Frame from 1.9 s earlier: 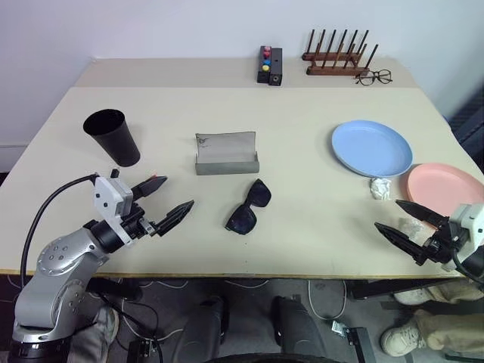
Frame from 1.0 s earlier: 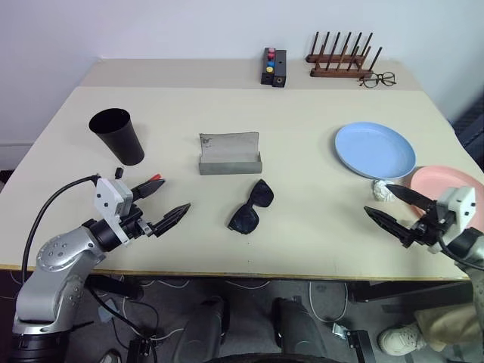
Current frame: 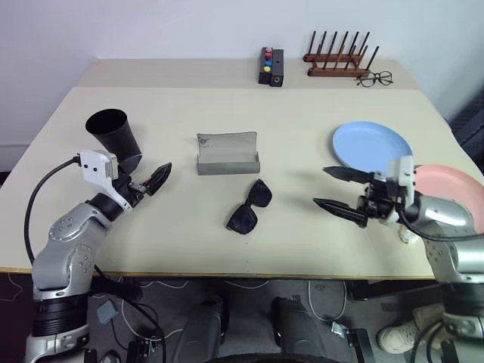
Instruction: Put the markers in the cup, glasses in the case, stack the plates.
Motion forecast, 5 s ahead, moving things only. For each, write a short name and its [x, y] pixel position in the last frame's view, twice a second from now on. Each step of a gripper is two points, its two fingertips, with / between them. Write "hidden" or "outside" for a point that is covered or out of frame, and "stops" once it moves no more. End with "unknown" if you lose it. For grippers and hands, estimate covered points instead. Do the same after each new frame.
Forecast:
black marker with red cap: [134, 191] [134, 191] [134, 191] [134, 191] [134, 191] [136, 195] [161, 119] [110, 70] [89, 68] [80, 75] [76, 82]
left gripper: [141, 155]/[172, 163] [149, 167]/[177, 177] [155, 177]/[180, 189] [140, 175]/[167, 186] [128, 182]/[152, 196] [138, 189]/[146, 194] [161, 115]/[166, 117] [106, 65]/[112, 64] [84, 62]/[90, 61] [74, 69]/[81, 68] [70, 76]/[77, 75]
right gripper: [323, 169]/[313, 199] [295, 164]/[290, 195] [273, 158]/[270, 189] [274, 157]/[271, 186] [274, 157]/[271, 188] [274, 159]/[271, 190] [275, 149]/[269, 178] [270, 116]/[261, 145] [266, 109]/[257, 139] [262, 110]/[254, 141] [260, 110]/[253, 142]

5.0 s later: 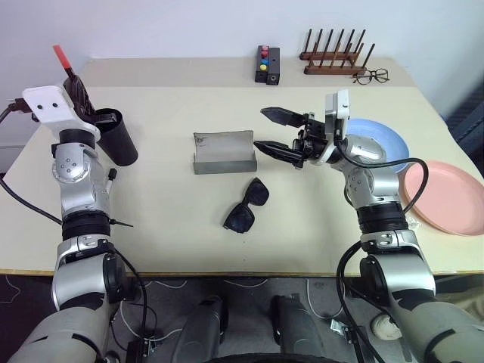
black marker with red cap: [76, 82] [89, 93] [99, 120] [104, 136] [104, 136] [104, 136] [104, 136] [104, 136] hidden [112, 133] [112, 133]
white marker with black cap: [108, 189] [107, 189] [104, 191] [102, 191] [102, 191] [101, 191] [95, 192] [143, 214] [127, 69] [67, 74] [55, 78]
left gripper: [70, 76]/[77, 75] [68, 78]/[87, 76] [33, 95]/[65, 84] [21, 132]/[61, 121] [61, 166]/[95, 163] [81, 182]/[109, 184] [92, 186]/[101, 188] [145, 206]/[150, 209] [124, 60]/[132, 59] [60, 65]/[68, 63] [47, 68]/[55, 66]
right gripper: [260, 110]/[253, 142] [262, 114]/[254, 145] [264, 115]/[257, 147] [268, 125]/[262, 155] [265, 152]/[265, 182] [260, 154]/[262, 185] [262, 154]/[262, 186] [263, 152]/[263, 183] [264, 126]/[258, 157] [259, 126]/[251, 156] [256, 127]/[248, 158]

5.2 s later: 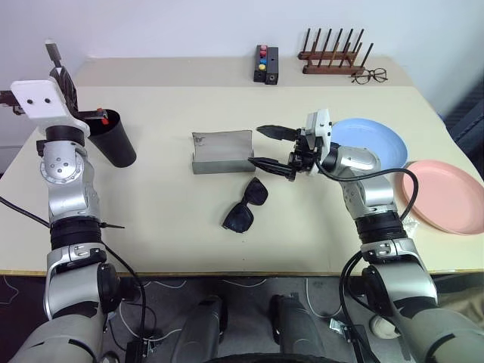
grey glasses case: [225, 153] [225, 153] [225, 153] [225, 153] [225, 153] [225, 153] [225, 152] [225, 153] [222, 161] [211, 163] [212, 161]
left gripper: [56, 69]/[64, 67] [68, 76]/[88, 75] [94, 70]/[130, 74] [157, 93]/[183, 111] [201, 125]/[214, 151] [216, 143]/[224, 170] [210, 153]/[217, 174] [211, 166]/[215, 172] [205, 174]/[209, 180] [194, 175]/[198, 181] [200, 171]/[200, 190]
right gripper: [256, 129]/[247, 159] [259, 128]/[250, 158] [270, 135]/[261, 164] [301, 148]/[291, 175] [333, 157]/[320, 183] [354, 163]/[337, 189] [356, 163]/[337, 190] [356, 164]/[336, 190] [352, 162]/[333, 189] stops

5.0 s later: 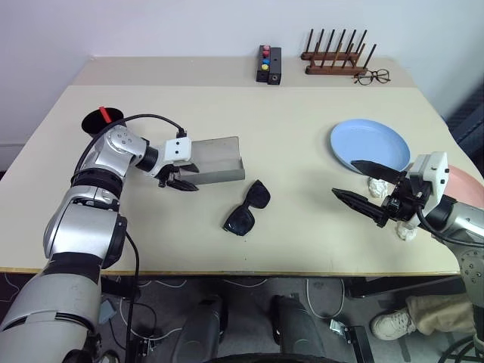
left gripper: [200, 171]/[200, 190] [219, 110]/[225, 142] [249, 165]/[267, 182] [253, 184]/[274, 189] [238, 188]/[253, 199] [241, 195]/[256, 206] [244, 197]/[254, 205] [244, 201]/[248, 205] [242, 200]/[248, 205] [240, 192]/[256, 203] [246, 197]/[262, 209]
right gripper: [350, 162]/[331, 189] [351, 171]/[334, 197] [350, 173]/[337, 205] [349, 174]/[336, 205] [348, 173]/[334, 204] [349, 174]/[334, 204] [350, 174]/[334, 203] stops

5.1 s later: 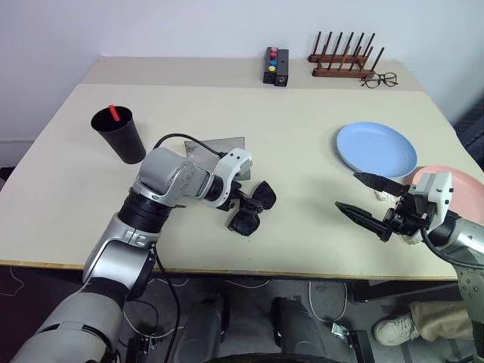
black sunglasses: [253, 209] [255, 206] [259, 171] [252, 115] [222, 114] [220, 148] [213, 157] [215, 163] [216, 166] stops
left gripper: [247, 198]/[262, 209] [254, 200]/[260, 203] [257, 168]/[261, 171] [246, 115]/[250, 119] [217, 111]/[220, 116] [218, 142]/[221, 149] [212, 152]/[214, 158] [214, 158]/[216, 165] [210, 151]/[212, 176] [204, 135]/[207, 156] [197, 116]/[202, 125]
right gripper: [353, 174]/[335, 202] [355, 175]/[336, 203] [354, 168]/[334, 197] [344, 163]/[326, 192] [337, 169]/[323, 197] [352, 184]/[340, 213] [352, 180]/[338, 209] [353, 178]/[339, 207] [354, 174]/[339, 203] [345, 168]/[330, 198] [333, 163]/[319, 192]

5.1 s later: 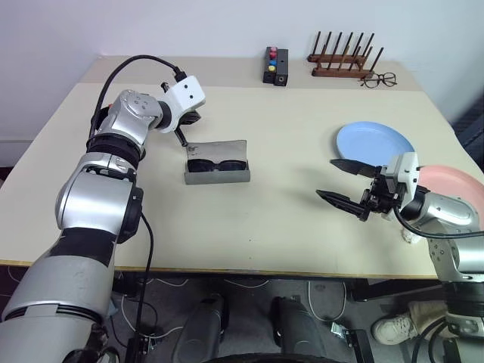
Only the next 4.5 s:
grey glasses case: [217, 163] [216, 169] [217, 173] stops
pink plate: [453, 202] [453, 202] [453, 202] [453, 202] [453, 202] [453, 202] [453, 202] [453, 198] [449, 161] [413, 134]
left gripper: [196, 111]/[201, 117] [200, 145]/[204, 150] [201, 159]/[204, 163] [228, 163]/[233, 176] [263, 167]/[269, 190] [298, 171]/[305, 204] [303, 174]/[309, 208] [306, 176]/[311, 211] [304, 172]/[311, 206] [299, 166]/[309, 198]
right gripper: [330, 161]/[316, 191] [326, 161]/[312, 191] [328, 162]/[314, 190] [358, 170]/[339, 193] [394, 181]/[371, 198] [430, 192]/[402, 203] [425, 196]/[401, 204] [420, 196]/[406, 201] [414, 163]/[406, 167] [382, 138]/[375, 142]

